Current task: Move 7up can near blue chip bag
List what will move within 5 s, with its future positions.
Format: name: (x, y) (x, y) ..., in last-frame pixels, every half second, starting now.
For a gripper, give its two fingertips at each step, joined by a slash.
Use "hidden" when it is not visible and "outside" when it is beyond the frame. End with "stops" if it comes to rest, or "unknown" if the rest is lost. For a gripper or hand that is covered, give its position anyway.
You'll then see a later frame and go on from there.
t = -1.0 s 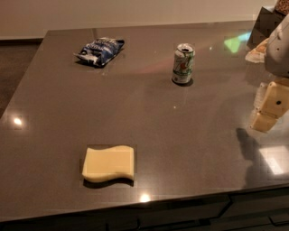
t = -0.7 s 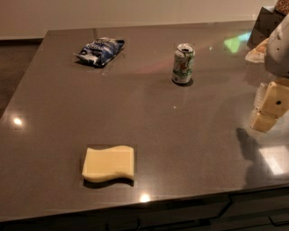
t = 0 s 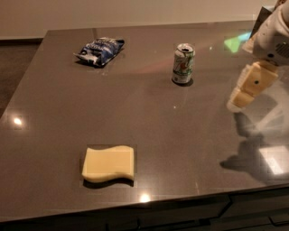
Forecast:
7up can: (183, 64) (183, 64) (183, 64) (183, 64) (183, 64) (183, 64) (183, 64) (178, 59) (166, 50) (150, 42) (137, 38)
robot gripper: (232, 108)/(245, 47) (217, 86)/(242, 37) (205, 72)/(234, 31) (193, 64)/(222, 30) (180, 62)/(207, 32) (175, 65)/(199, 37) (174, 64)/(186, 51) (169, 59)/(181, 46) (156, 49)/(168, 37) (141, 42)/(153, 29) (127, 38)/(139, 26)

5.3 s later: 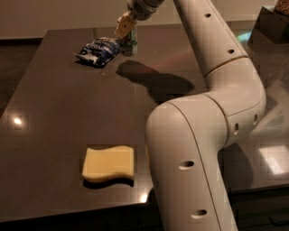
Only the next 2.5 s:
7up can: (128, 36) (127, 37) (125, 40) (122, 45) (121, 48) (121, 48)
robot gripper: (117, 36)/(129, 24) (116, 37)/(128, 25) (114, 40)/(127, 28) (112, 45)/(124, 33) (111, 49)/(124, 37) (110, 51)/(125, 36)

